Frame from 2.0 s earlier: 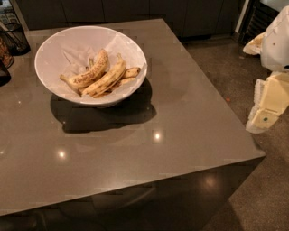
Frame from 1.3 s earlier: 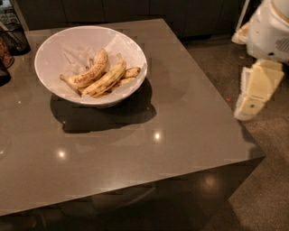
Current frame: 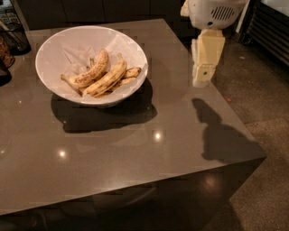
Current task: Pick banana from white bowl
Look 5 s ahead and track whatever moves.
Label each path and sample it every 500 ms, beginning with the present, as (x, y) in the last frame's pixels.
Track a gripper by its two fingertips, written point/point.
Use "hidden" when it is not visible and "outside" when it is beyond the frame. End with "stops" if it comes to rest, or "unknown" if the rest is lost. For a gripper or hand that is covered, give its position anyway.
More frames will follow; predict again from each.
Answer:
robot gripper: (199, 85)/(183, 14) (184, 77)/(164, 8) (171, 77)/(150, 14) (163, 72)/(141, 14) (155, 67)/(133, 13) (147, 62)/(126, 15) (140, 58)/(121, 20) (137, 60)/(121, 29) (134, 62)/(121, 40) (131, 65)/(120, 47) (128, 67)/(117, 50)

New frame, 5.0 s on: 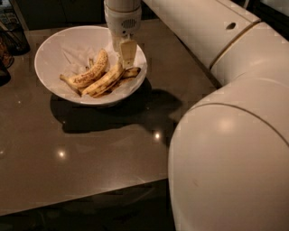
ripe yellow banana: (107, 79) (107, 79) (107, 79) (107, 79) (105, 78) (105, 80) (105, 80) (105, 80) (105, 79) (107, 76) (110, 73)
robot gripper: (128, 67)/(117, 50) (126, 69)/(115, 52) (126, 69)/(114, 53) (126, 75)/(114, 58) (125, 79)/(113, 62) (125, 80)/(114, 64) (125, 80)/(115, 66) (124, 81)/(116, 68) (125, 80)/(117, 67) (126, 78)/(119, 65) (127, 76)/(120, 62)

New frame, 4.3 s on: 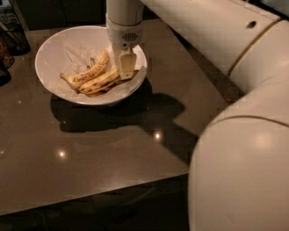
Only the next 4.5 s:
ripe yellow banana: (106, 78) (109, 74) (111, 70) (114, 68) (118, 69) (120, 68) (129, 70) (137, 72) (144, 73) (151, 76)
robot gripper: (126, 79)/(118, 66) (127, 77)/(120, 63) (128, 75)/(121, 59) (129, 74)/(124, 57) (132, 76)/(128, 58) (134, 76)/(130, 56) (141, 80)/(139, 59) (149, 85)/(149, 61) (154, 87)/(156, 61) (160, 90)/(163, 64)

